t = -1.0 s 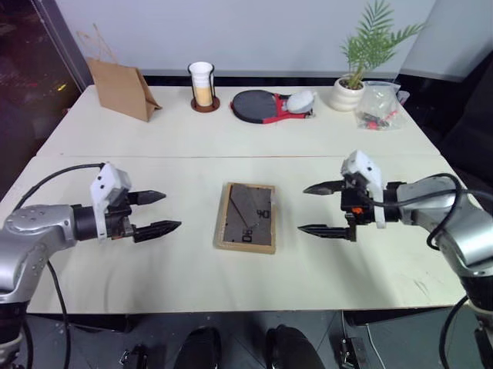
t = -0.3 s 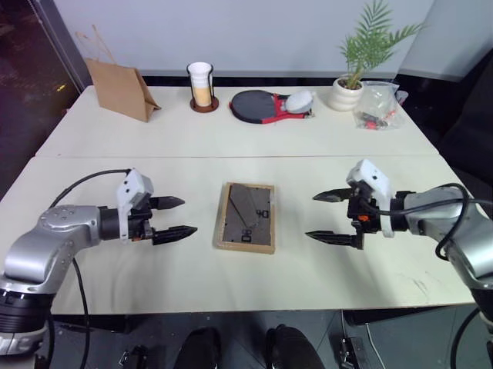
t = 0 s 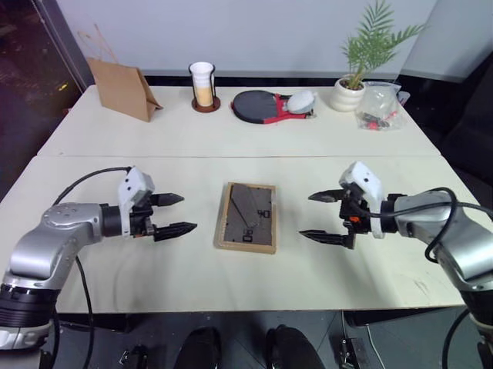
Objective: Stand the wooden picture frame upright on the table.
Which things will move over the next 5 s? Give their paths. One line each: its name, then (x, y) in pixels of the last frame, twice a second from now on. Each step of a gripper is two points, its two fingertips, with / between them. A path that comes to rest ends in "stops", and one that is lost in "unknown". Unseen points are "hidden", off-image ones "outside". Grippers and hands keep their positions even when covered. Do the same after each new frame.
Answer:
wooden picture frame: (247, 218) (247, 218) (244, 219) (235, 221) (233, 222) (233, 221) (235, 214) (237, 208) (238, 204) (235, 202) (231, 200)
left gripper: (185, 198)/(197, 224) (201, 210)/(205, 218) (212, 221)/(213, 222) (206, 233)/(207, 234) (195, 234)/(198, 238) (203, 236)/(207, 233) (208, 229)/(212, 226) (213, 222)/(218, 218) (217, 220)/(221, 215) (214, 218)/(218, 213) (211, 216)/(215, 212)
right gripper: (308, 198)/(299, 232) (291, 207)/(288, 217) (273, 219)/(273, 220) (263, 224)/(263, 225) (270, 228)/(270, 230) (274, 227)/(274, 228) (279, 211)/(279, 213) (284, 195)/(284, 197) (279, 170)/(276, 177) (258, 176)/(251, 194) (237, 182)/(226, 210)

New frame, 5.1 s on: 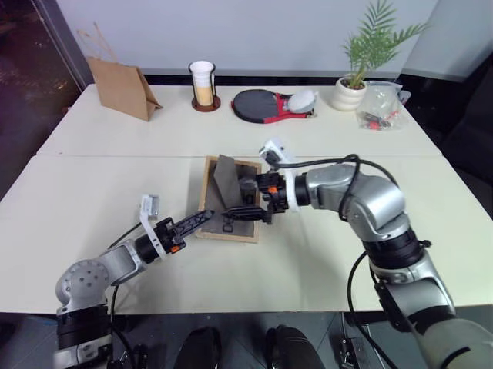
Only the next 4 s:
wooden picture frame: (230, 199) (233, 189) (241, 184) (241, 182) (237, 183) (240, 184) (239, 187) (240, 188) (246, 187)
left gripper: (210, 216)/(214, 211) (214, 207)/(218, 202) (222, 202)/(226, 198) (222, 200)/(226, 195) (218, 201)/(222, 196) (220, 201)/(224, 197) (220, 203)/(224, 198) (185, 194)/(194, 192) (136, 180)/(152, 184)
right gripper: (233, 183)/(221, 214) (240, 178)/(229, 208) (244, 174)/(233, 203) (251, 164)/(241, 198) (285, 139)/(278, 180) (264, 145)/(265, 177) (245, 158)/(249, 178) (248, 173)/(249, 184) (253, 183)/(252, 195)

